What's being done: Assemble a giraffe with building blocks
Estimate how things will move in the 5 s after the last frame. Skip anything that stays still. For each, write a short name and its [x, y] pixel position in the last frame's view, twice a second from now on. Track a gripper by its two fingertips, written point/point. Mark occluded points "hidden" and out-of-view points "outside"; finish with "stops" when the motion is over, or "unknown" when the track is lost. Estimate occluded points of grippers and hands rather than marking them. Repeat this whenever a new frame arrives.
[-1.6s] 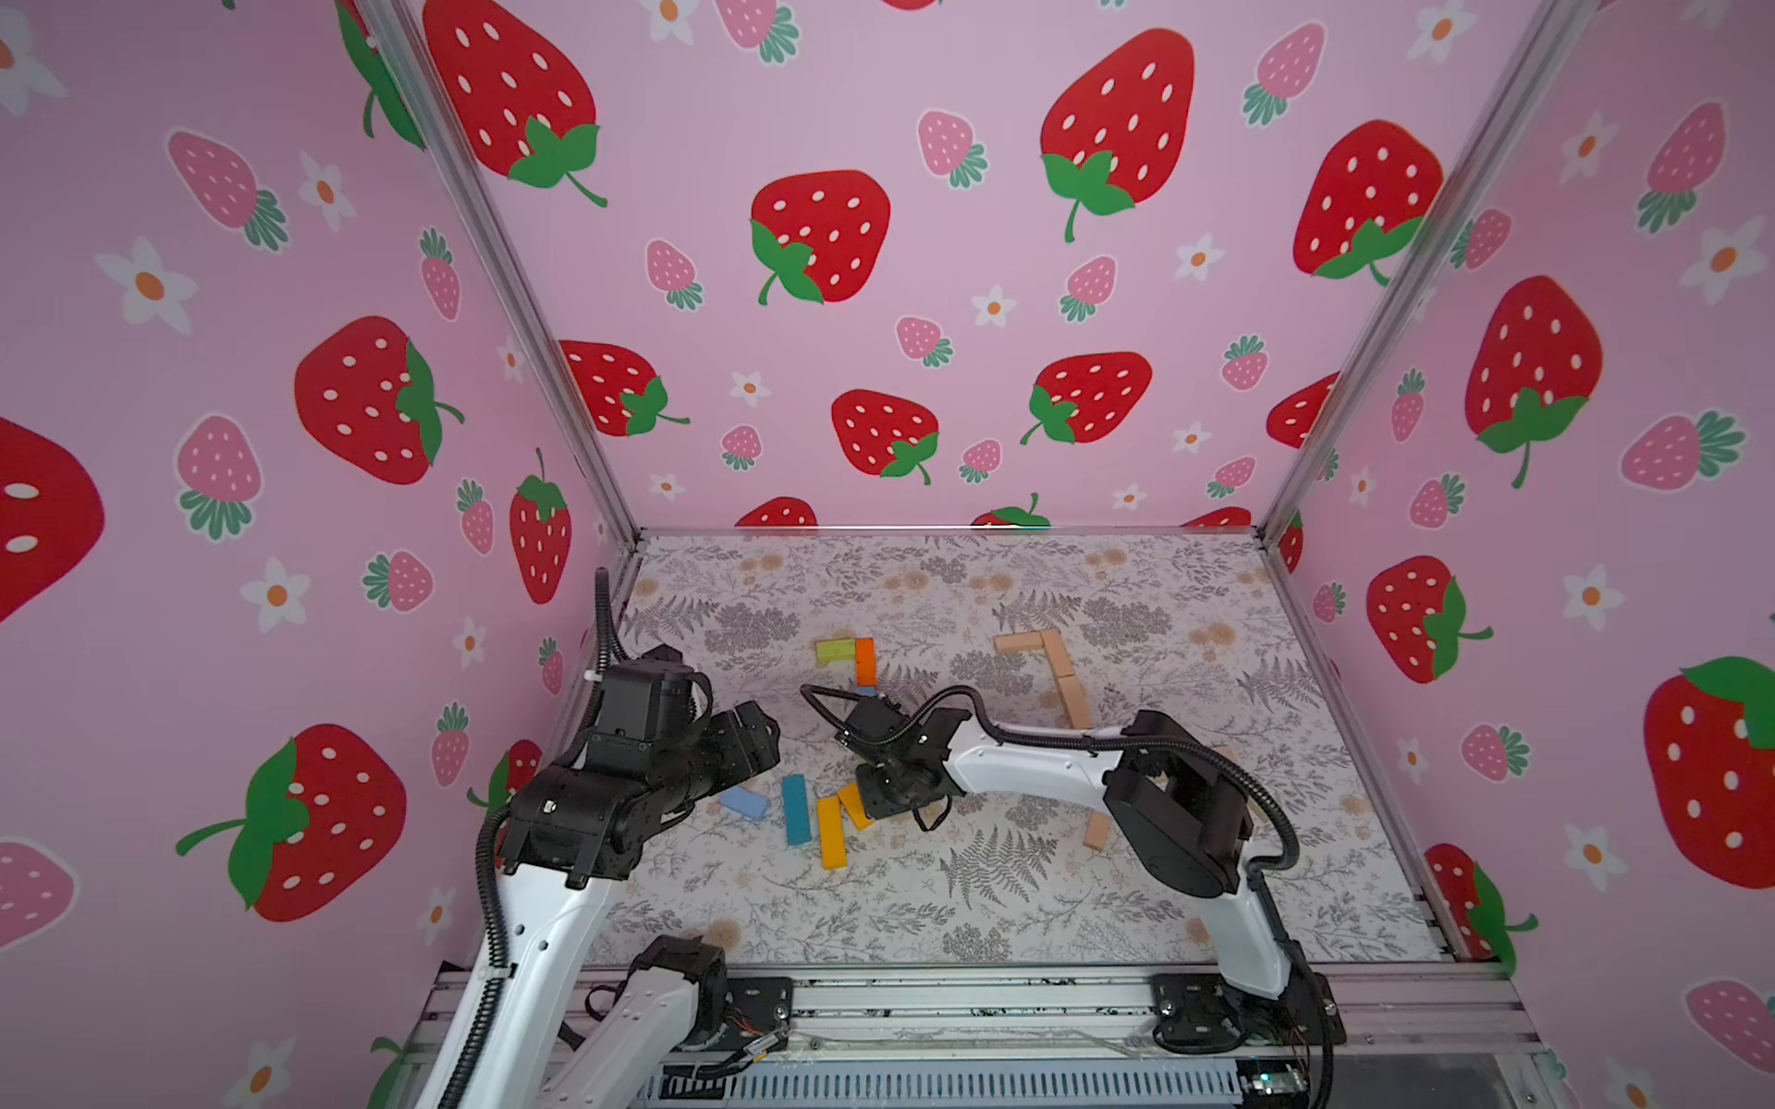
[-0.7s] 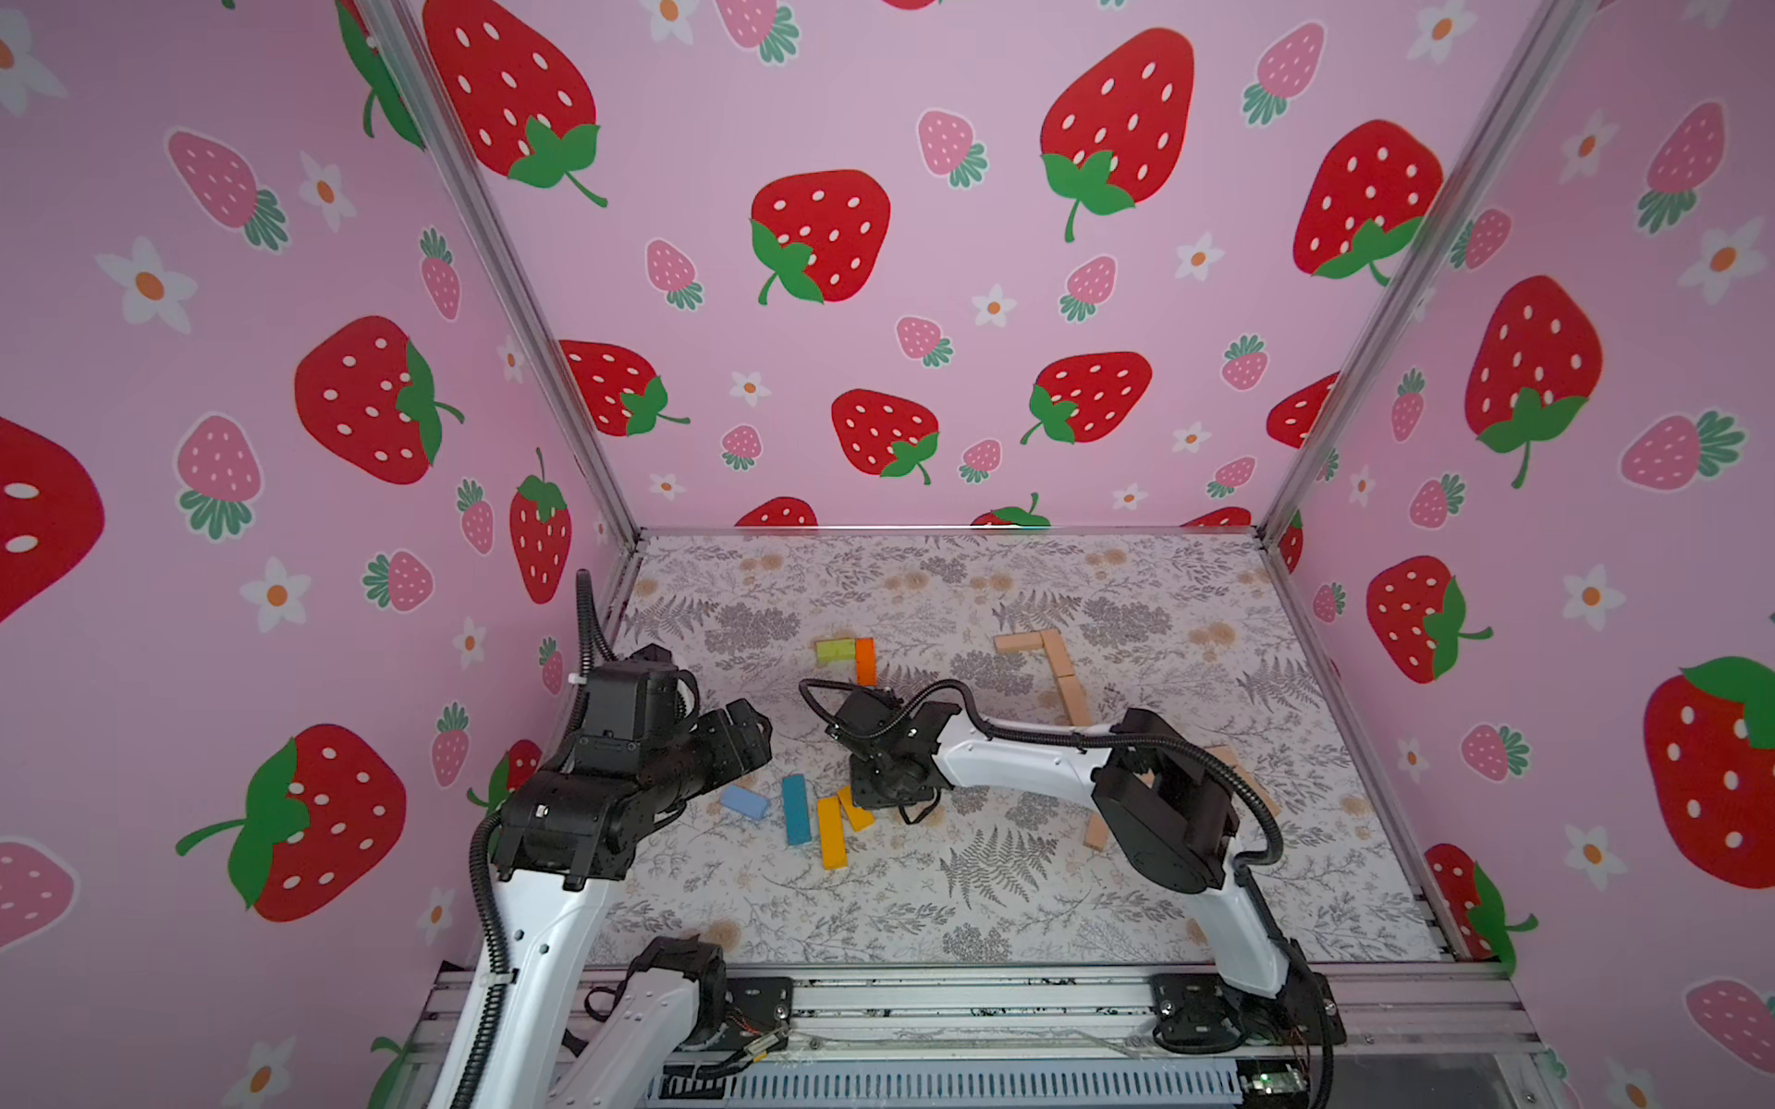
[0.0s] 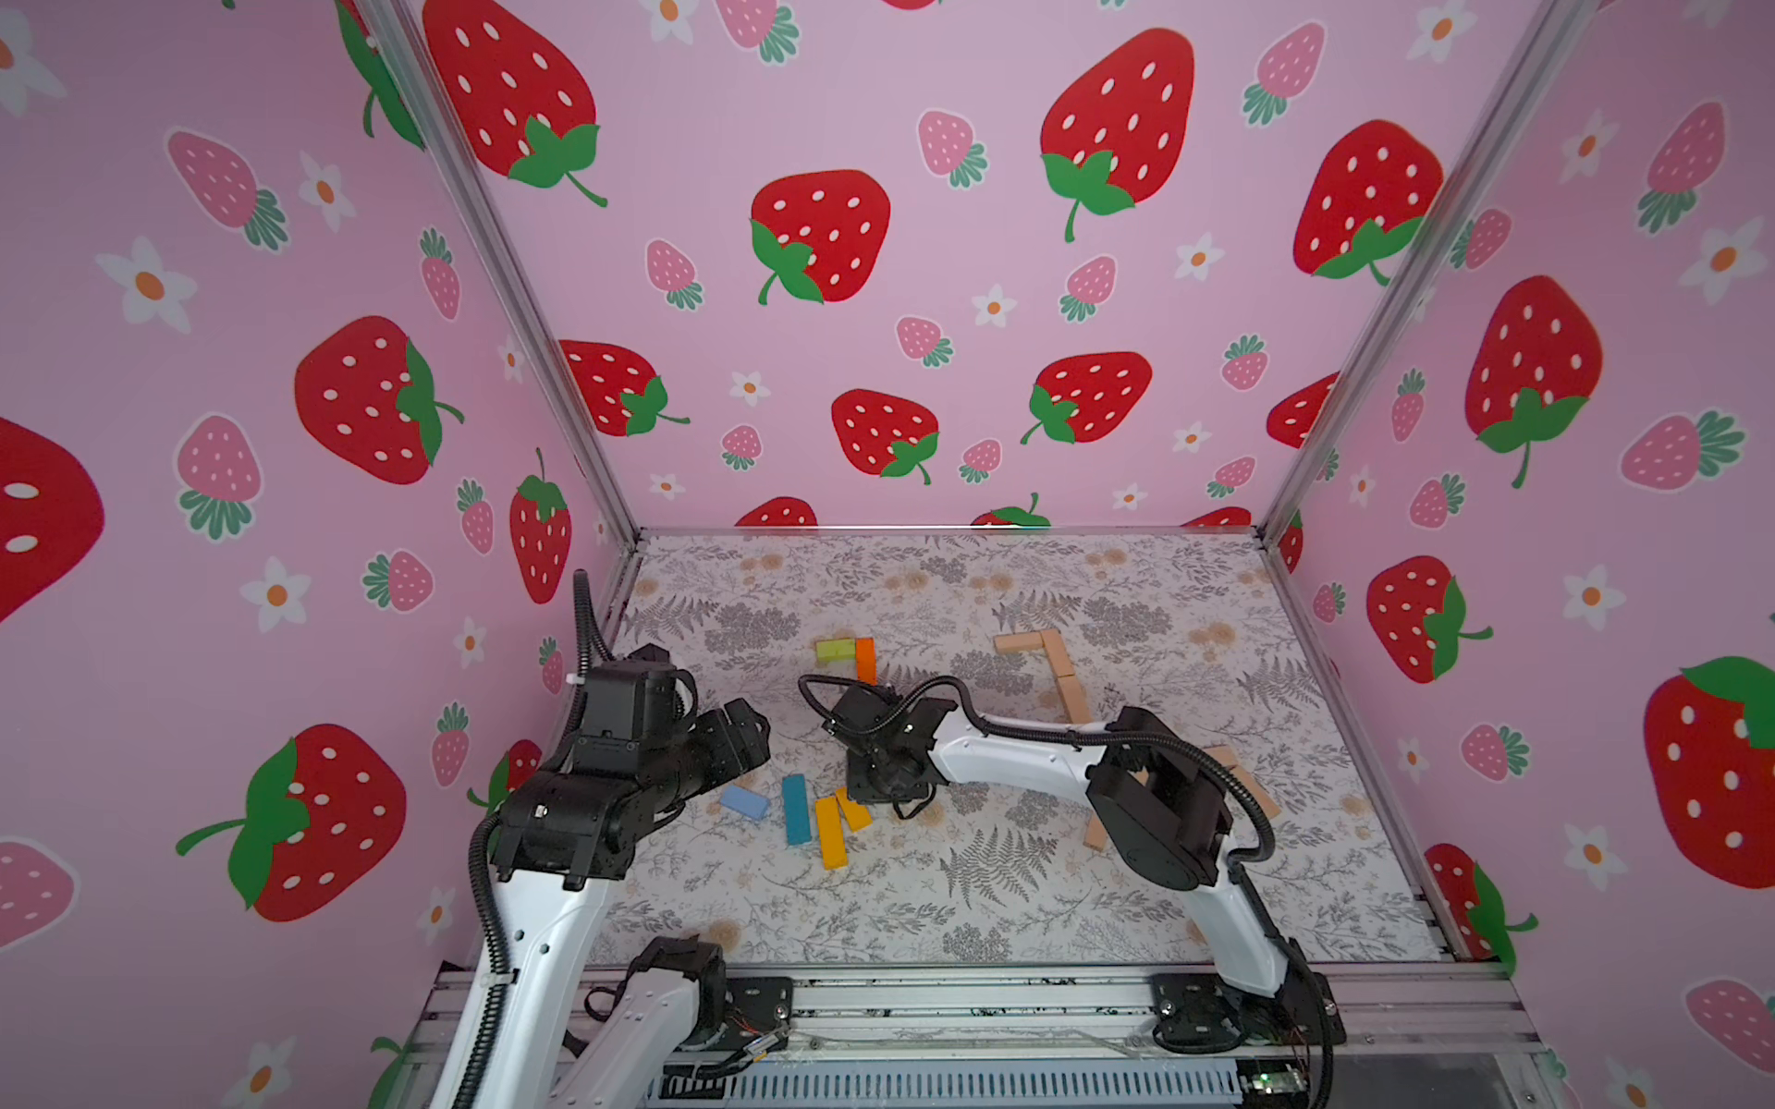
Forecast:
robot's left gripper: [704, 755]/[766, 724] [706, 755]/[768, 724] [707, 757]/[769, 726] [707, 756]/[769, 726] [708, 757]/[770, 726] [709, 775]/[770, 741] [714, 835]/[771, 795] [731, 853]/[788, 813] [770, 840]/[831, 810] [770, 826]/[832, 800] [771, 819]/[830, 795]
robot's right gripper: [863, 786]/[880, 786] [862, 784]/[881, 784] [861, 779]/[881, 780] [858, 773]/[879, 775] [848, 767]/[884, 771] [880, 760]/[930, 758] [905, 757]/[955, 746] [910, 751]/[960, 736] [950, 754]/[1001, 741] [977, 765]/[1029, 756] [983, 769]/[1036, 762]

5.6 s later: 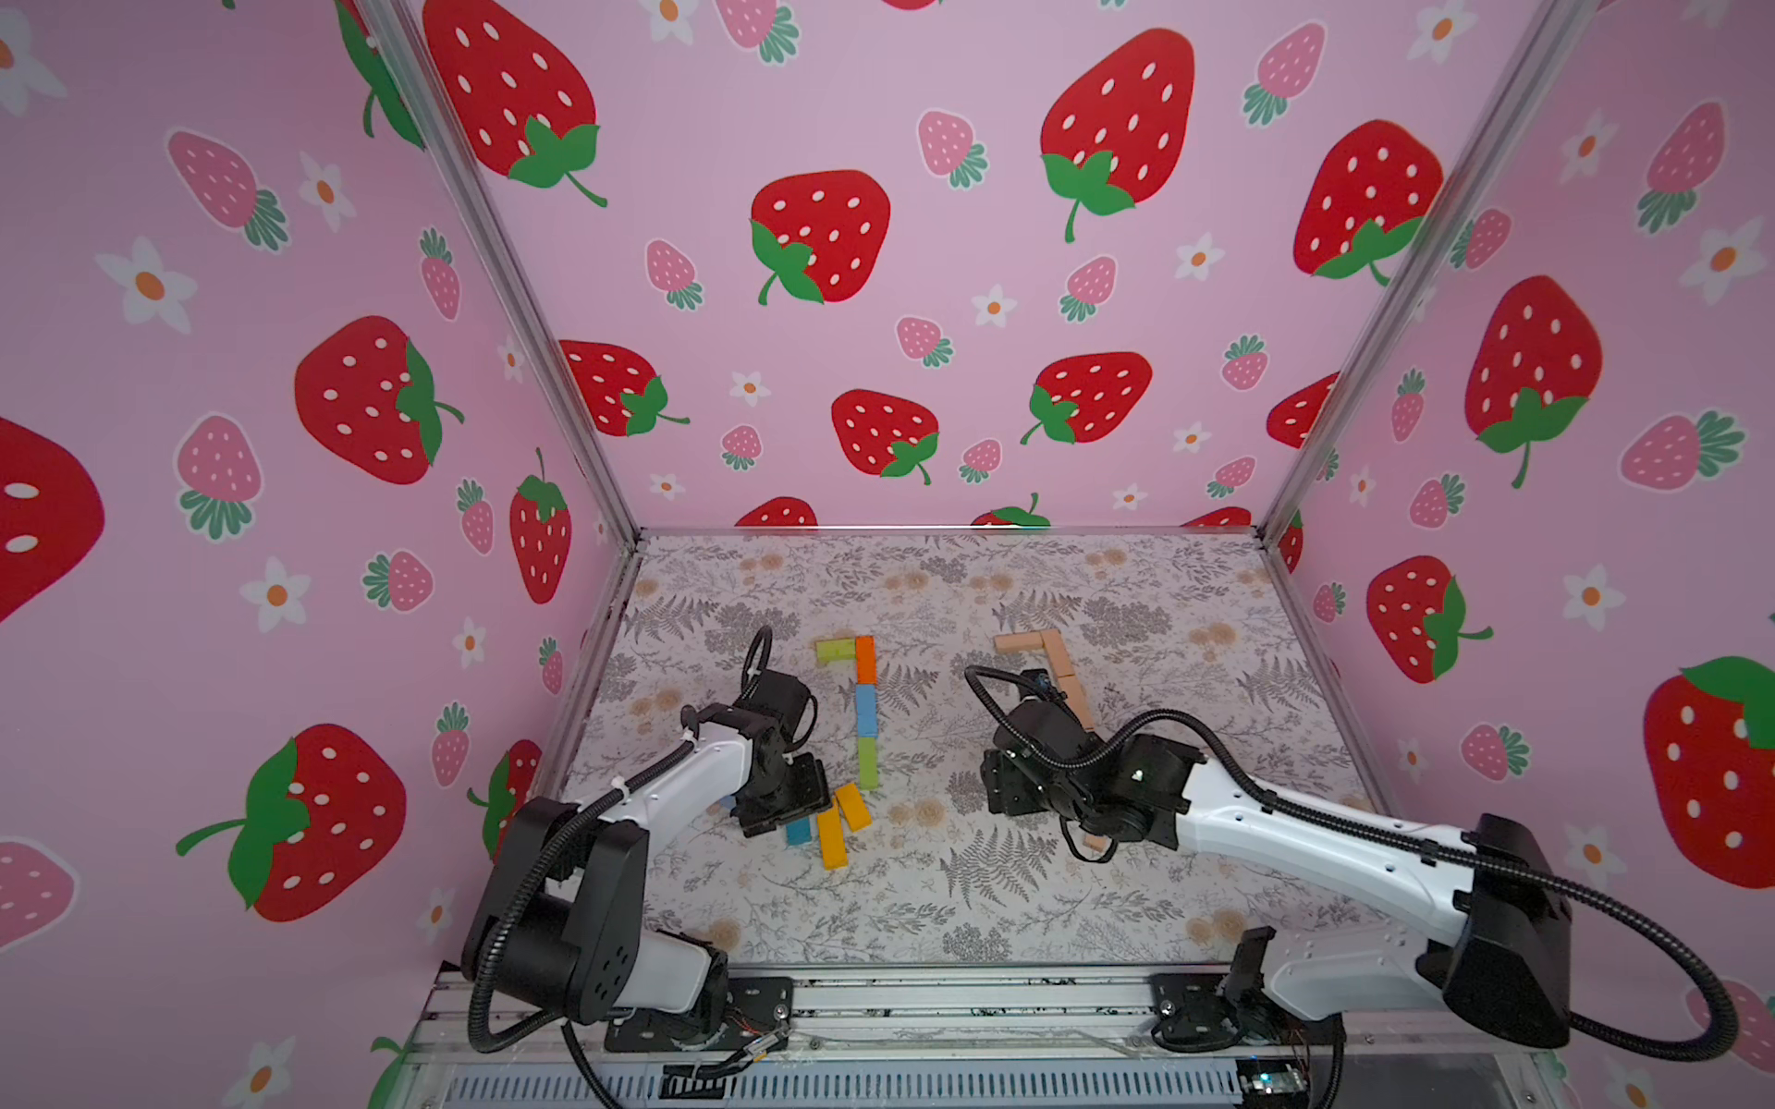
long teal block: [796, 810] [799, 808] [802, 807] [802, 807] [793, 810] [884, 760] [924, 750] [923, 761] stops
robot's left gripper: [777, 825]/[824, 807] [781, 818]/[817, 804] [779, 814]/[818, 799] [773, 818]/[815, 805] [785, 814]/[806, 810] [895, 717]/[915, 725] [926, 746]/[940, 759] [919, 752]/[929, 769] [915, 755]/[924, 772] [906, 759]/[914, 777] [896, 759]/[907, 788]
robot's right gripper: [984, 770]/[1037, 763] [984, 771]/[1037, 765] [983, 773]/[1036, 766] [983, 774]/[1035, 767] [985, 772]/[1037, 766] [1049, 745]/[1102, 738] [1085, 757]/[1138, 750] stops

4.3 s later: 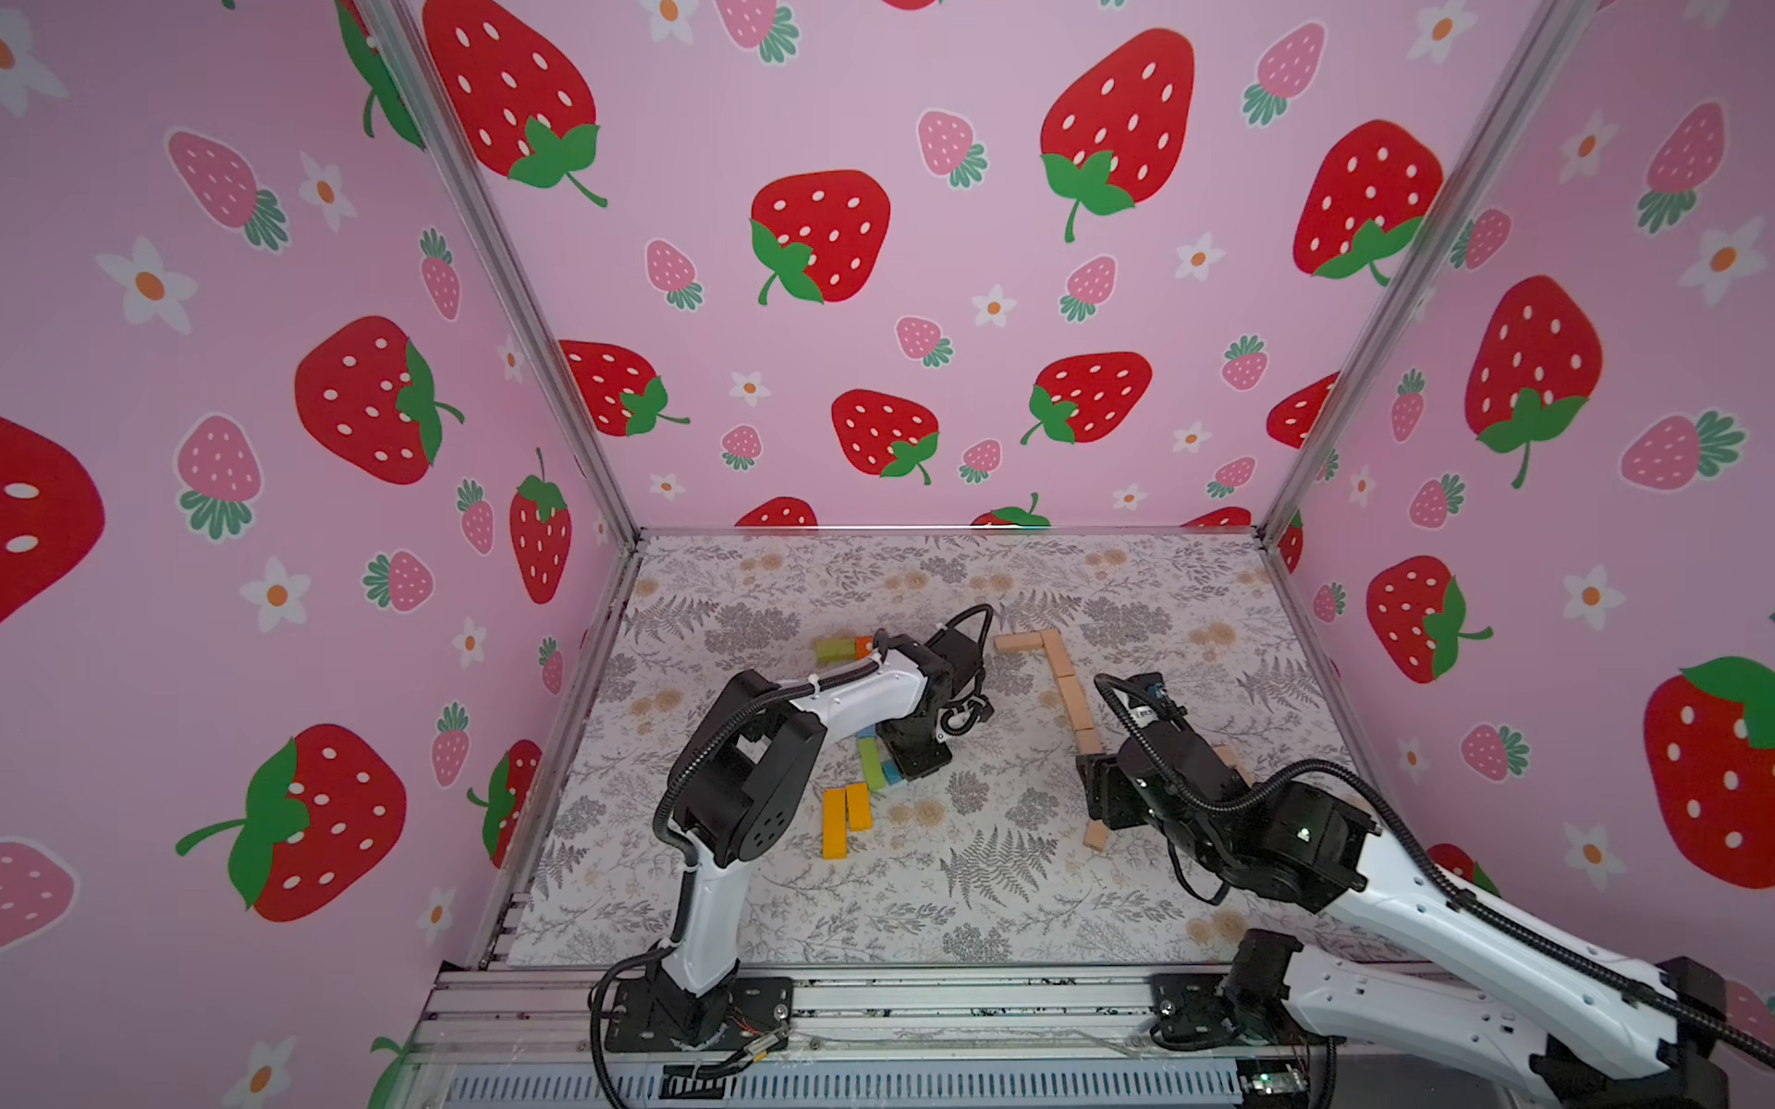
robot's left gripper: [908, 757]/[916, 775] [899, 759]/[910, 784] [908, 729]/[924, 765] [820, 732]/[844, 732] [854, 760]/[857, 759] [856, 763]/[858, 763] [857, 763]/[860, 762] [838, 738]/[847, 735] [802, 748]/[813, 744] stops
robot's right gripper: [1080, 760]/[1132, 752] [1078, 759]/[1131, 751] [1075, 759]/[1127, 751] [1058, 761]/[1110, 752] [1049, 762]/[1100, 752] [1049, 762]/[1099, 753] [1048, 762]/[1099, 753] [980, 761]/[1025, 754] [920, 749]/[961, 748] [906, 752]/[946, 751] [902, 762]/[938, 761]

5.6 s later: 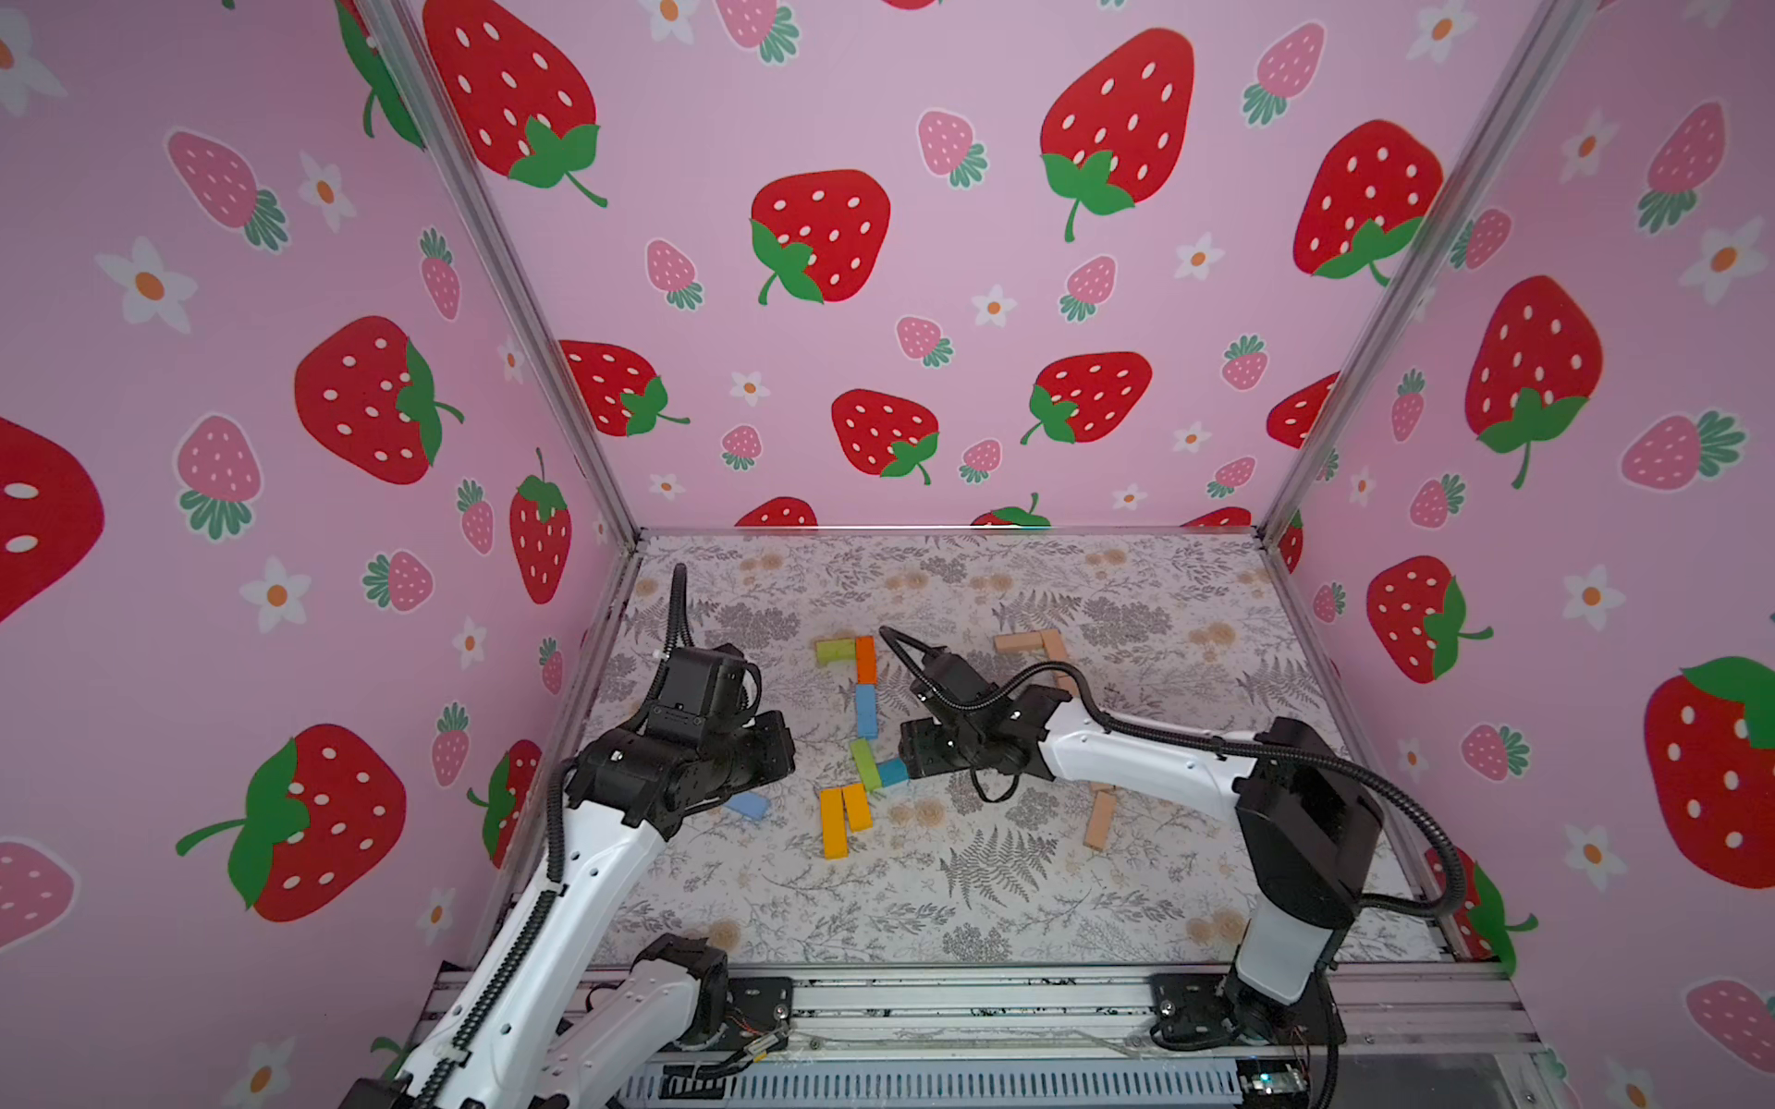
long yellow-orange block: [835, 823] [835, 823] [835, 823] [835, 823] [835, 825] hidden hidden [943, 754] [983, 754] [1006, 749] [993, 740]
robot's left gripper: [782, 751]/[794, 747] [744, 733]/[761, 727] [727, 747]/[746, 739] [717, 756]/[737, 748] [711, 767]/[732, 759] [734, 751]/[754, 744] [729, 730]/[750, 722] [749, 699]/[771, 691] [793, 725]/[813, 716] [815, 754]/[834, 744] [841, 762]/[856, 752]
robot's right gripper: [900, 752]/[945, 744] [827, 821]/[874, 805] [812, 827]/[854, 813] [805, 830]/[841, 818] [809, 838]/[844, 826] [808, 851]/[832, 842] [828, 849]/[848, 838] [941, 774]/[953, 754] [1018, 766]/[1017, 745] [1017, 759]/[1014, 741] [1003, 752]/[999, 734]

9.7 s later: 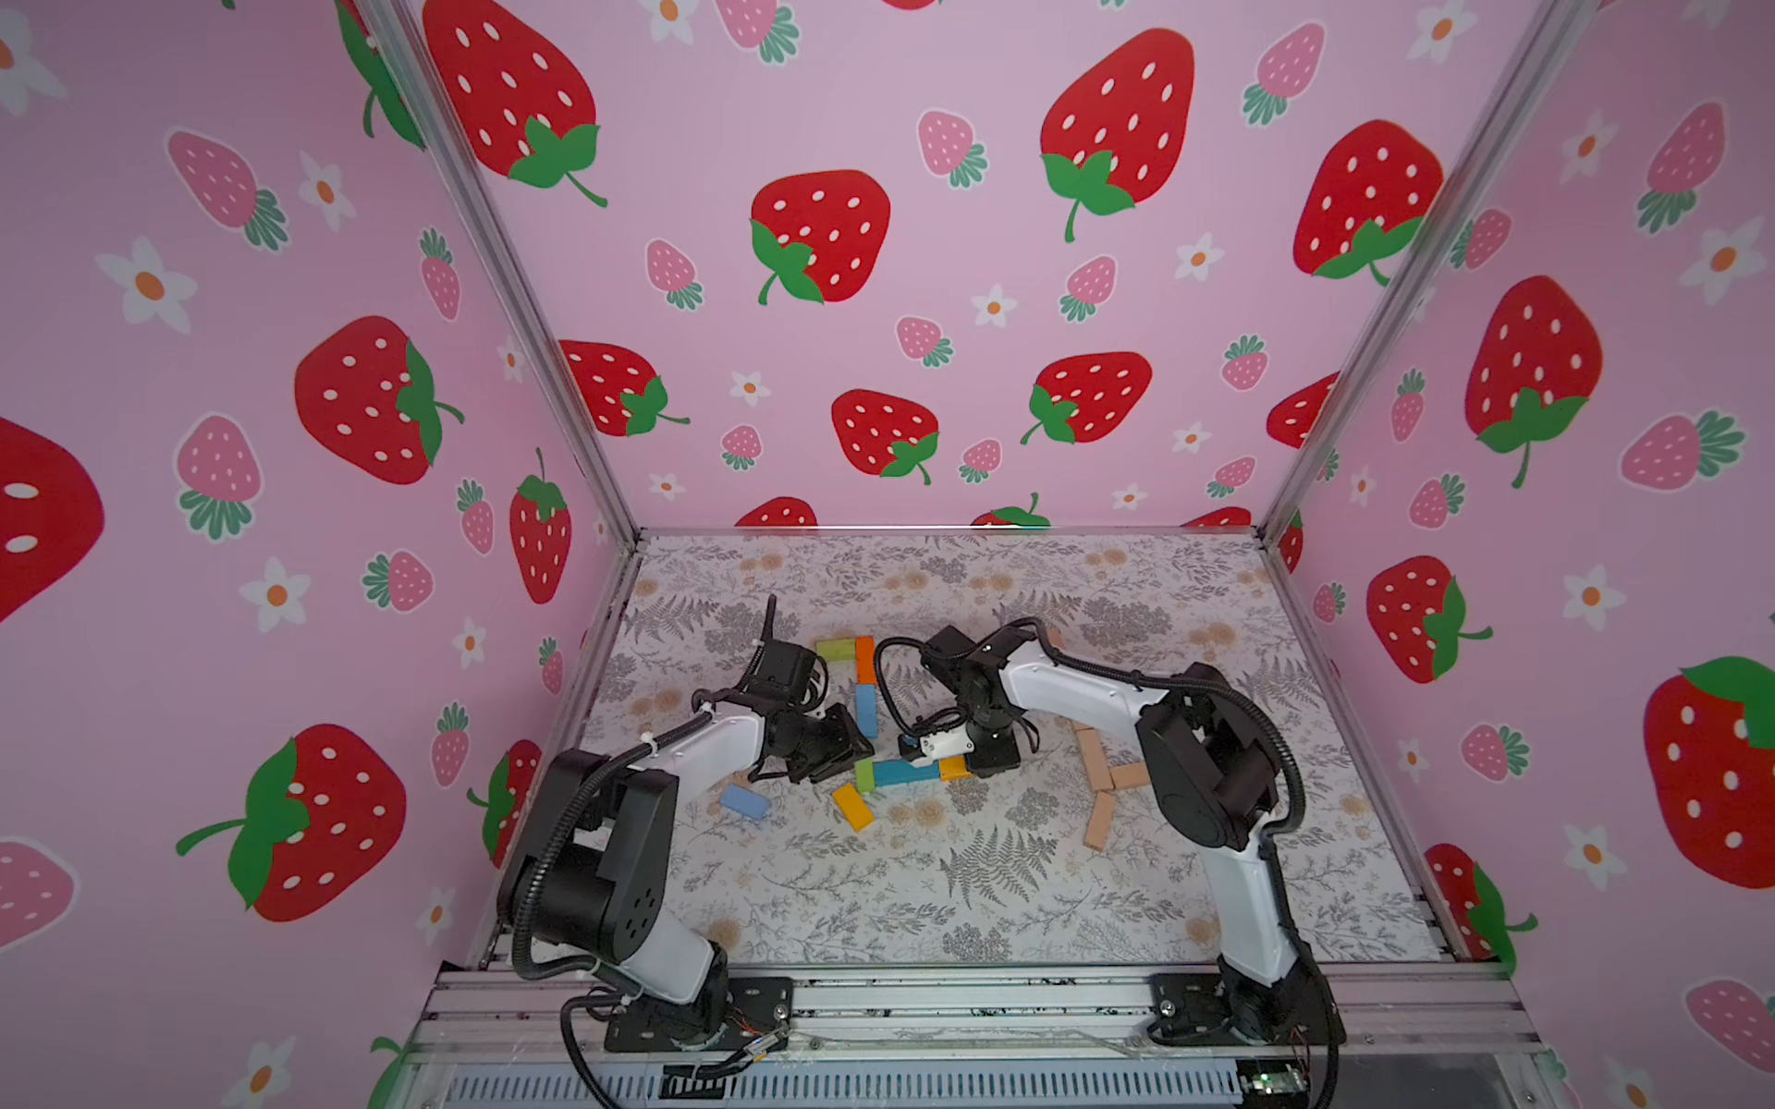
light blue block: [743, 801] [743, 801] [743, 801] [743, 801] [754, 801] [810, 802] [865, 803] [935, 807] [993, 832] [1015, 818] [1013, 816]
robot's left gripper: [854, 764]/[874, 751] [817, 713]/[845, 699] [719, 765]/[770, 731] [716, 824]/[763, 784] [725, 813]/[759, 780] [744, 803]/[761, 790] [817, 785]/[837, 779] [927, 791]/[948, 792] [983, 820]/[1004, 819] [1004, 805]/[1024, 801] [997, 802]/[1028, 794]
robot's right gripper: [982, 776]/[978, 756] [981, 775]/[973, 724] [983, 741]/[1002, 676] [970, 755]/[1011, 704] [977, 765]/[1020, 722] [985, 759]/[1029, 719] [1014, 738]/[1063, 705] [1030, 740]/[1081, 709] [1118, 721]/[1181, 711] [1135, 731]/[1199, 723] [1140, 732]/[1203, 724]

